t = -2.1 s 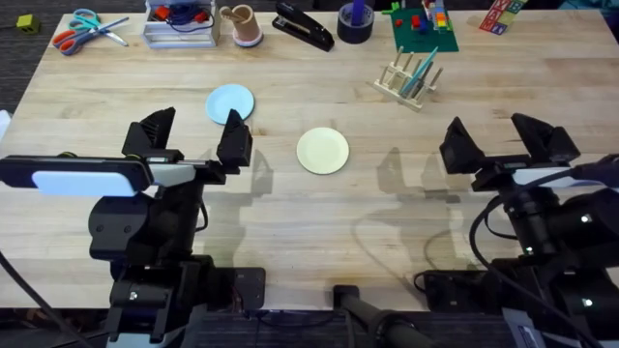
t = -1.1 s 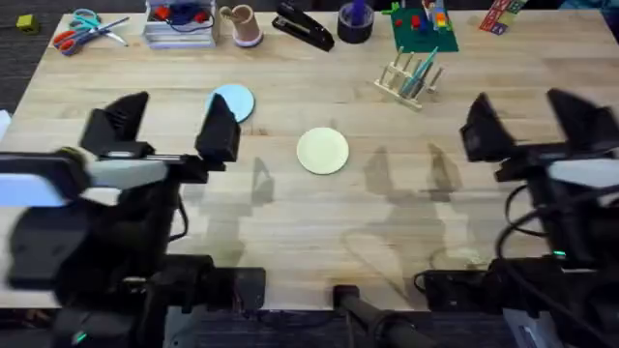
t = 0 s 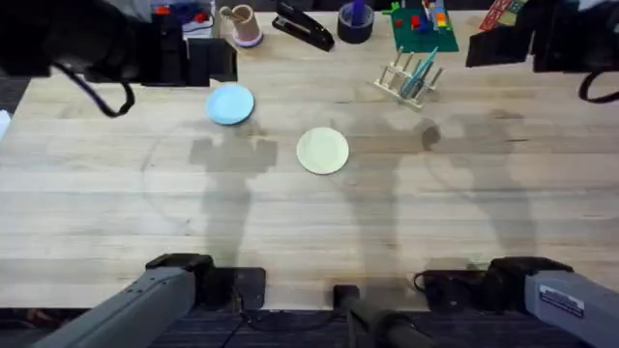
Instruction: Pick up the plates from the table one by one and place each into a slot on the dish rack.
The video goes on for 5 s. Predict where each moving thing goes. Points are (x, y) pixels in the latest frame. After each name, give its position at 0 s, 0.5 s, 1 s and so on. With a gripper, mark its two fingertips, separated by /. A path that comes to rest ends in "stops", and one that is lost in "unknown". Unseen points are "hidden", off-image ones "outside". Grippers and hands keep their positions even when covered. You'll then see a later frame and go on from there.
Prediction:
robot's left gripper: (157, 72)/(218, 71) (163, 74)/(222, 73) (190, 68)/(191, 68) (184, 61)/(185, 61) (196, 75)/(196, 75) (204, 84)/(204, 84) (213, 98)/(213, 98) stops

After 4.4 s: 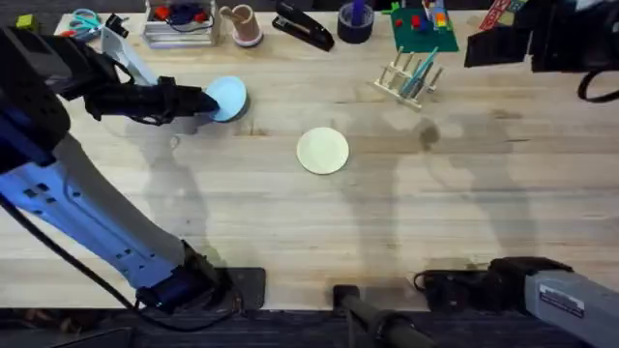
robot's right gripper: (475, 59)/(535, 58) (475, 58)/(535, 59) (463, 54)/(517, 63) (424, 57)/(473, 63) (351, 50)/(394, 53) (291, 49)/(329, 55) (265, 62)/(300, 70) (236, 65)/(271, 73) (218, 82)/(253, 90) (222, 91)/(238, 94) (233, 90)/(234, 90)

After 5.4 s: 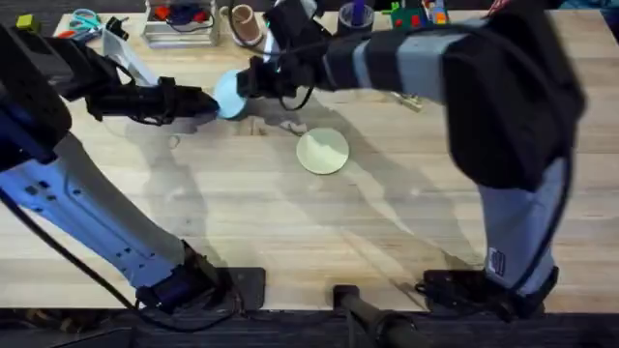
light blue plate: (230, 94) (283, 52) (353, 34) (429, 8) (457, 0) (474, 0) (473, 0) hidden hidden (478, 28) (458, 66)
robot's left gripper: (215, 103)/(215, 103) (184, 65)/(184, 65) (183, 29)/(183, 29) (207, 27)/(207, 27) (194, 22)/(233, 33) (185, 19)/(243, 36) stops
robot's right gripper: (245, 90)/(245, 90) (297, 48)/(297, 48) (371, 27)/(371, 27) outside outside outside outside outside outside (507, 16)/(507, 16) (467, 53)/(467, 53)

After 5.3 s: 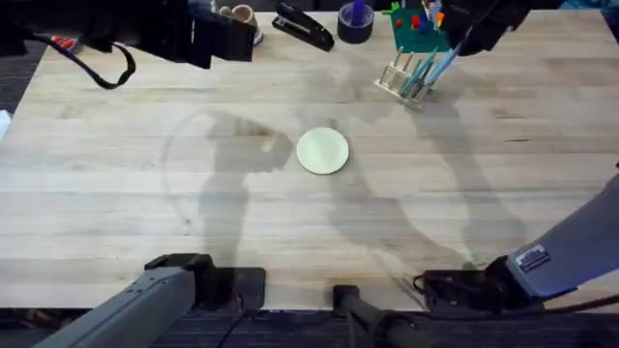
light blue plate: (445, 64) (442, 72) (438, 75) (445, 63) (452, 51) (458, 39) (445, 52) (435, 62) (432, 64) (429, 67) (426, 72)
robot's right gripper: (464, 47)/(464, 47) (459, 59)/(459, 59) (454, 63)/(454, 63) (475, 36)/(475, 36) (486, 19)/(486, 19) (481, 22)/(482, 22) (464, 40)/(464, 40) (457, 45)/(457, 45) (452, 49)/(452, 49) (448, 52)/(448, 52) (445, 57)/(445, 57)

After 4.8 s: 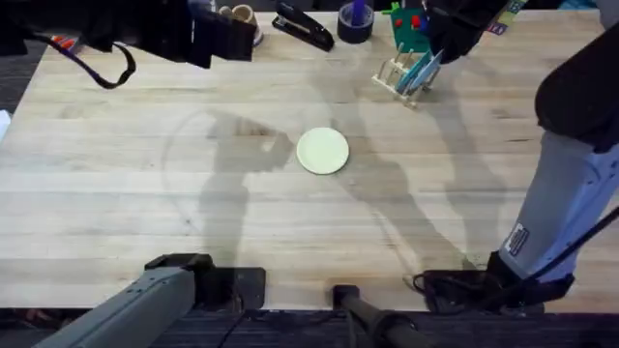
robot's left gripper: (186, 20)/(243, 37) (186, 20)/(243, 37) (186, 20)/(243, 37) (186, 20)/(243, 37) (186, 20)/(243, 37) (186, 21)/(243, 38) (187, 27)/(244, 43) (188, 32)/(244, 48) (189, 41)/(245, 56) (192, 51)/(246, 66) (225, 70)/(264, 75)
robot's right gripper: (445, 57)/(445, 57) (445, 57)/(445, 57) (442, 55)/(448, 59) (443, 54)/(449, 57) outside/(498, 15) outside outside (445, 49)/(508, 59) (424, 111)/(479, 118) (412, 123)/(461, 132) (411, 123)/(460, 132)

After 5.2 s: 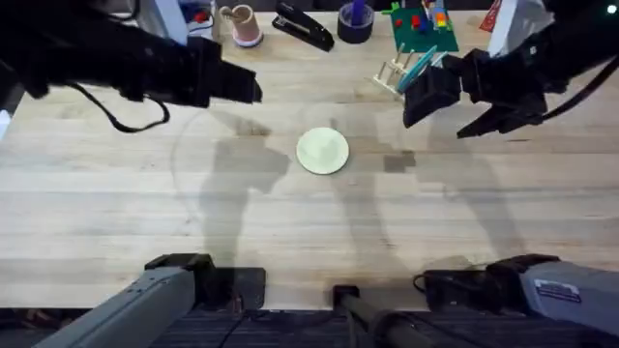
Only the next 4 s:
robot's left gripper: (256, 92)/(256, 92) (283, 109)/(283, 109) (286, 124)/(286, 124) (294, 128)/(294, 128) (303, 137)/(303, 137) (311, 141)/(311, 141) (314, 148)/(314, 148) stops

